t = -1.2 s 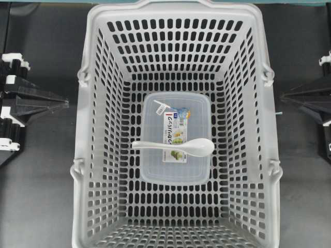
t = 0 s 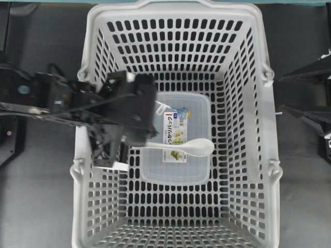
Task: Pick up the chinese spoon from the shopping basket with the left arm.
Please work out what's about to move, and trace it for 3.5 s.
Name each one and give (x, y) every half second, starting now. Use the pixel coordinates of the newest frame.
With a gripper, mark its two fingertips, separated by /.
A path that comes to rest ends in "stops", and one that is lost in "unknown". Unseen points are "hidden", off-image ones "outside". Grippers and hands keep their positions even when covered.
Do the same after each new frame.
white chinese spoon: (179, 147) hidden hidden (182, 146) (187, 137) (190, 128) (190, 125) (190, 124)
left gripper: (132, 116)/(127, 146) (144, 125)/(140, 149) (156, 134)/(154, 151) (157, 140)/(156, 145) (159, 131)/(158, 137) (160, 122)/(159, 128) stops

